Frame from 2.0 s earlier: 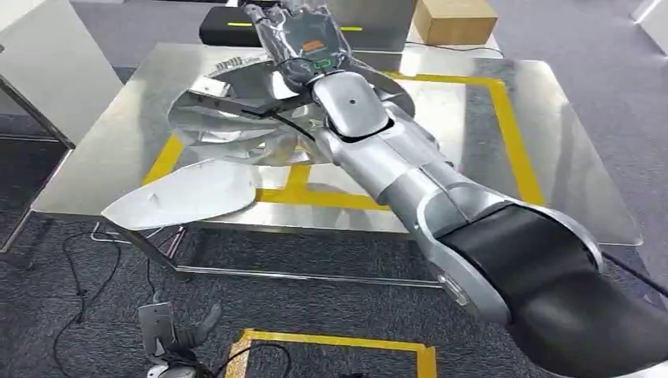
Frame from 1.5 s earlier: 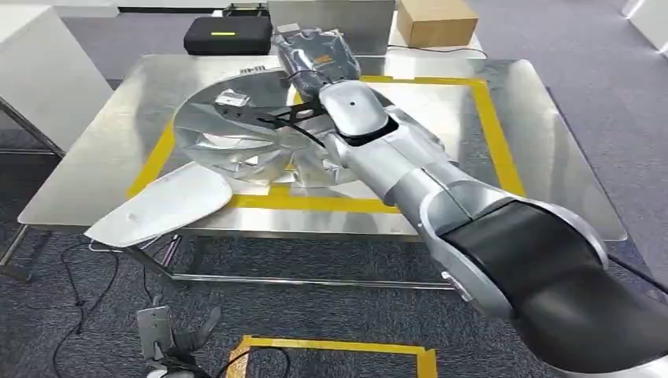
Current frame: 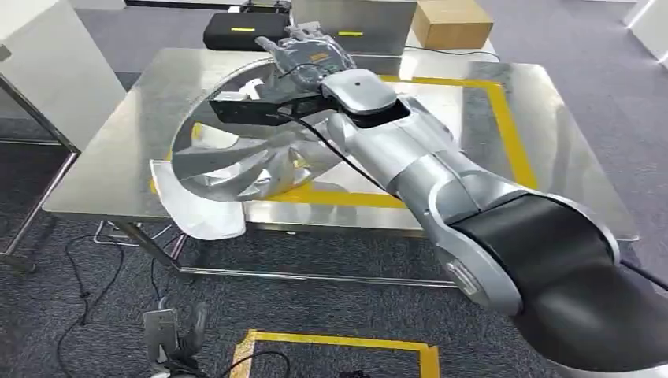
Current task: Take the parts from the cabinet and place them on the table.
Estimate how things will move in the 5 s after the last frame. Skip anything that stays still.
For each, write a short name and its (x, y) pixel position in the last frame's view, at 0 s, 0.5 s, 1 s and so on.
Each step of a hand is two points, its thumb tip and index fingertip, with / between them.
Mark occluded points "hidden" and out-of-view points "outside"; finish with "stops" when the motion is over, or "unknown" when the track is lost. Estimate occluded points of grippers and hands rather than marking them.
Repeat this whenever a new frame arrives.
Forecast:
silver hubcap: (266, 131) (195, 132) (177, 147) (184, 148) (191, 149) (176, 150) (190, 133) (178, 117) (189, 97) (206, 82) (224, 70)
flat white plastic cover: (196, 198) (177, 198) (165, 199) (168, 199) (172, 199) (154, 198) (172, 174) (162, 154) (174, 132) (192, 115) (211, 99)
right robot hand: (254, 88)/(257, 41) (233, 85)/(236, 43) (225, 92)/(230, 50) (365, 120)/(378, 80) (504, 149)/(526, 111) (553, 280)/(581, 241) outside outside outside outside outside
left robot hand: (202, 304)/(164, 299) (179, 312)/(162, 301) (178, 306)/(164, 298) (151, 327)/(132, 318) (124, 349)/(100, 338) outside outside outside outside outside outside

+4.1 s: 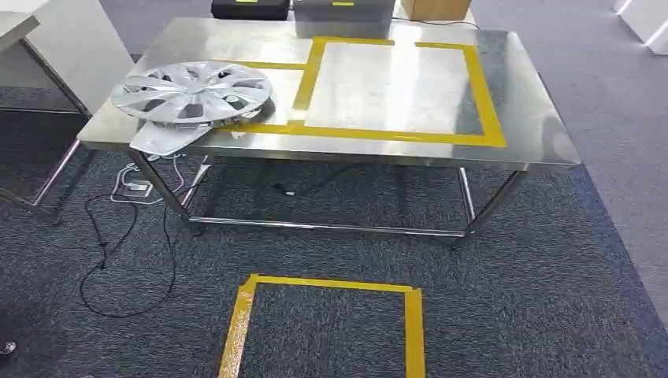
silver hubcap: (191, 92) (209, 80) (228, 68) (260, 56) (343, 48) (423, 50) (476, 55) hidden hidden hidden hidden
flat white plastic cover: (176, 127) (196, 111) (215, 95) (248, 79) (328, 69) (404, 69) (454, 73) hidden hidden hidden hidden

